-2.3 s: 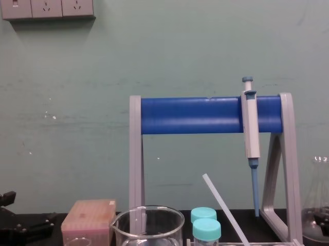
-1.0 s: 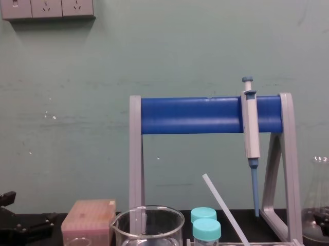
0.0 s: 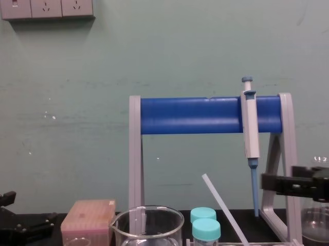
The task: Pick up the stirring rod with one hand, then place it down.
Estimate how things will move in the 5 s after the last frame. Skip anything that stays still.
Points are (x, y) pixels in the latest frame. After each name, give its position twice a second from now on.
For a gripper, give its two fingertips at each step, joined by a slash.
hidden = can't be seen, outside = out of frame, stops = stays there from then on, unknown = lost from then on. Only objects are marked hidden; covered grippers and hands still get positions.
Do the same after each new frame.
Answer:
translucent white stirring rod: (243, 238) (243, 238) (243, 238) (243, 238) (243, 238) (243, 237) (249, 221) (269, 161) (290, 105) (299, 103) (306, 102)
right black gripper: (263, 181)/(294, 172) (236, 191)/(265, 179) (208, 202)/(236, 186) (192, 207)/(218, 191) (196, 204)/(214, 193) (203, 200)/(211, 195) (216, 179)/(220, 175) (245, 113)/(250, 110) (274, 55)/(278, 52) (282, 53)/(286, 50) (288, 52)/(292, 49)

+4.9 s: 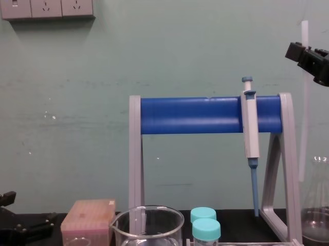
translucent white stirring rod: (306, 101) (304, 104) (301, 108) (299, 110) (298, 112) (285, 130) (267, 164) (253, 193) (247, 213) (247, 227) (248, 233)
right black gripper: (288, 51)/(293, 49) (286, 55)/(290, 52) (282, 58)/(287, 55) (281, 60)/(285, 57) (279, 62)/(284, 59) (264, 79)/(269, 76) (244, 113)/(249, 110) (229, 143)/(233, 140) (221, 163)/(226, 160) (219, 179)/(223, 176) (219, 187)/(223, 183)

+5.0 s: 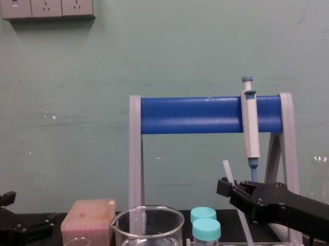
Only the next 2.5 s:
right black gripper: (219, 187)/(223, 183) (213, 188)/(225, 180) (221, 188)/(244, 176) (280, 187)/(311, 175) (306, 208)/(317, 199) (327, 226)/(321, 218)

